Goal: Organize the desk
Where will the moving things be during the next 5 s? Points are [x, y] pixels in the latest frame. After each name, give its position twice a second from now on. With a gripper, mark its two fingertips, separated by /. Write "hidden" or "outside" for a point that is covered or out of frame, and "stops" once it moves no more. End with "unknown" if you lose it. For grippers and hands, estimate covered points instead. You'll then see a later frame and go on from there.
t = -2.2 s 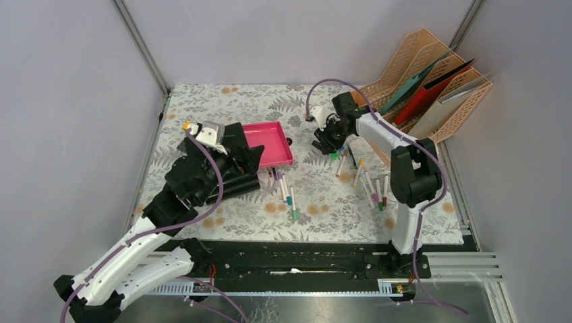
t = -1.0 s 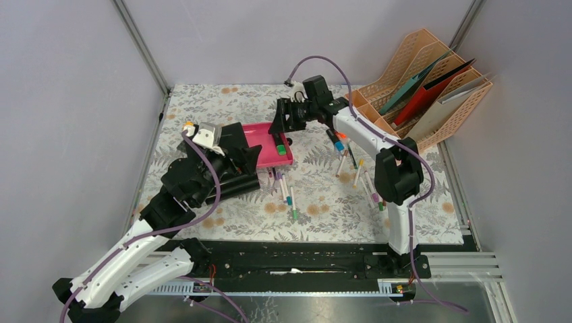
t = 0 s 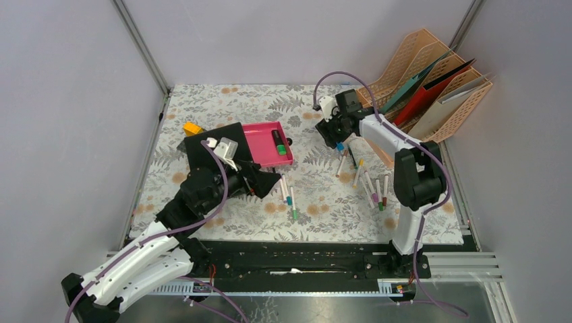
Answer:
blue-capped black highlighter: [335, 140] [335, 140] [335, 140] [335, 140] [333, 143] [327, 140] [321, 142] [317, 147] [316, 149] [312, 150] [293, 145]
robot's left gripper: [261, 165]/[280, 174] [262, 167]/[280, 175] [263, 170]/[280, 178] [267, 174]/[283, 182] [275, 171]/[290, 178] [285, 164]/[298, 169] [289, 156]/[302, 156] [298, 147]/[311, 142] [310, 136]/[314, 134] [312, 137]/[312, 136] [285, 130]/[286, 130]
robot's right gripper: [328, 144]/[338, 134] [330, 140]/[337, 135] [334, 145]/[339, 141] [332, 146]/[339, 141] [332, 148]/[337, 144] [327, 150]/[331, 147] [321, 149]/[325, 145] [317, 154]/[320, 150] [316, 155]/[319, 151] [315, 159]/[322, 147] [315, 160]/[323, 145]

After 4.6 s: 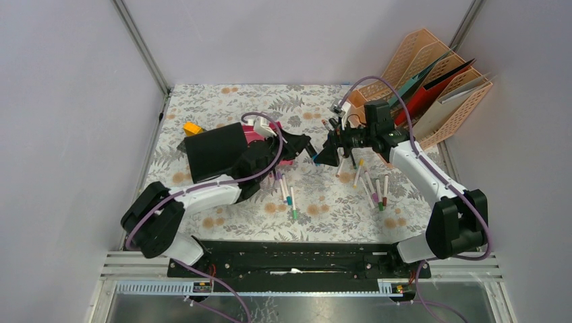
blue-capped black highlighter: [310, 150] [287, 143] [276, 145] stops
orange-capped black highlighter: [338, 128] [338, 128] [338, 128] [338, 128] [338, 128] [338, 128] [338, 128] [339, 127] [340, 125] [336, 121] [310, 117]
robot's left gripper: [308, 137]/[309, 137] [278, 129]/[279, 129] [269, 124]/[271, 123] [256, 124]/[277, 119] [255, 131]/[278, 133] [253, 152]/[273, 158] [252, 157]/[271, 163] [251, 157]/[271, 163] [251, 159]/[271, 165] stops
robot's right gripper: [314, 160]/[322, 146] [315, 161]/[323, 145] [315, 161]/[323, 145] [316, 160]/[324, 144] [319, 143]/[332, 127] [327, 139]/[341, 128] [337, 127]/[343, 122] [337, 131]/[343, 127] [338, 131]/[343, 128] [335, 122]/[340, 118] [308, 122]/[312, 120]

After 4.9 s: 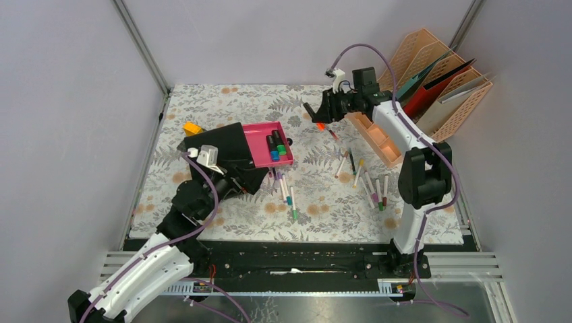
orange-capped black highlighter: [314, 116] [282, 127] [269, 130] [264, 140] [264, 144] [264, 144] [264, 144] hidden [264, 144] stops
robot's left gripper: [249, 160]/[268, 167] [246, 160]/[264, 165] [243, 161]/[261, 165] [242, 161]/[261, 166] [246, 163]/[265, 169] [262, 164]/[278, 172] [280, 157]/[296, 163] [300, 146]/[316, 151] [306, 141]/[328, 145] [307, 138]/[331, 141] [302, 148]/[322, 152]
robot's right gripper: [312, 121]/[316, 118] [281, 129]/[285, 129] [264, 130]/[269, 130] [258, 137]/[272, 135] [275, 147]/[286, 132] [320, 169]/[331, 146] [338, 159]/[354, 140] [347, 152]/[367, 136] [351, 151]/[372, 135] [355, 149]/[376, 135] [358, 146]/[381, 133]

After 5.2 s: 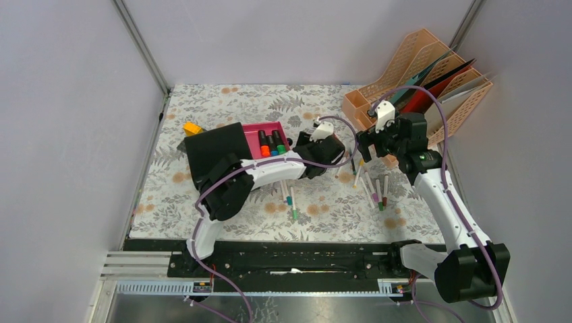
green-capped black highlighter: [279, 142] [277, 142] [267, 143] [250, 143] hidden hidden hidden hidden hidden hidden hidden
blue-capped black highlighter: [273, 148] [270, 148] [261, 149] [246, 149] hidden hidden hidden hidden hidden hidden hidden
pink drawer with black knob: [267, 145] [265, 145] [255, 145] [237, 145] hidden hidden hidden hidden hidden hidden hidden
robot's left gripper: [298, 150]/[315, 154] [292, 150]/[306, 154] [278, 142]/[293, 146] [256, 140]/[274, 144] [254, 136]/[278, 139] [272, 134]/[297, 144] [237, 126]/[262, 135] [210, 134]/[237, 138] [197, 131]/[225, 133] stops
robot's right gripper: [358, 146]/[381, 133] [359, 146]/[381, 133] [359, 146]/[381, 133] [359, 146]/[381, 133] [358, 146]/[380, 133] [346, 155]/[362, 139] [320, 164]/[316, 140] [281, 148]/[273, 128] [266, 151]/[259, 135] [258, 154]/[254, 143] [252, 159]/[249, 150]

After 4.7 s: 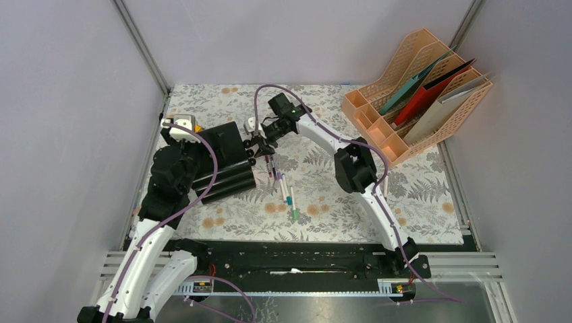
robot's left gripper: [194, 132]/[223, 133] [194, 132]/[223, 133] [194, 132]/[223, 133] [195, 132]/[224, 133] [200, 132]/[228, 135] [215, 134]/[240, 139] [238, 144]/[255, 147] [280, 171]/[295, 179] [295, 178]/[313, 187] stops
robot's right gripper: [254, 158]/[250, 147] [251, 162]/[246, 151] [250, 163]/[247, 156] [264, 167]/[261, 160] [271, 168]/[270, 159] [280, 164]/[281, 142] [314, 179]/[320, 156] [339, 173]/[354, 155] [345, 167]/[362, 159] [349, 166]/[362, 163] [348, 157]/[356, 155]

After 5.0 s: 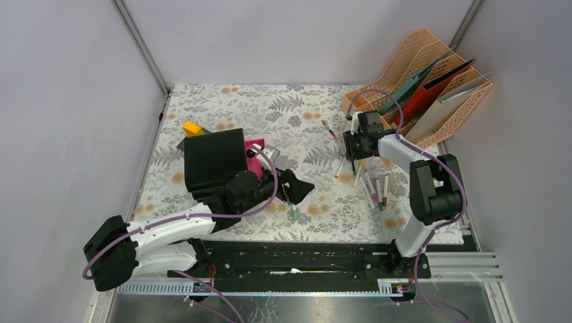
thin dark green pen: [352, 161] [352, 161] [352, 161] [352, 160] [346, 151] [335, 150] [330, 153] [329, 153] [330, 153] hidden hidden
robot's left gripper: [296, 175]/[314, 185] [296, 176]/[314, 185] [298, 176]/[316, 186] [303, 178]/[319, 187] [312, 179]/[327, 186] [315, 159]/[328, 161] [322, 151]/[332, 151] [327, 145]/[333, 145] [332, 145]/[332, 145] [321, 148]/[322, 148] [286, 146]/[287, 146]
robot's right gripper: [348, 158]/[356, 156] [349, 165]/[357, 163] [352, 165]/[356, 164] [354, 163]/[355, 162] [348, 153]/[350, 152] [335, 149]/[336, 149] [331, 154]/[332, 154] [330, 156]/[331, 156] [330, 156]/[331, 156] [330, 172]/[336, 160] [333, 176]/[339, 161]

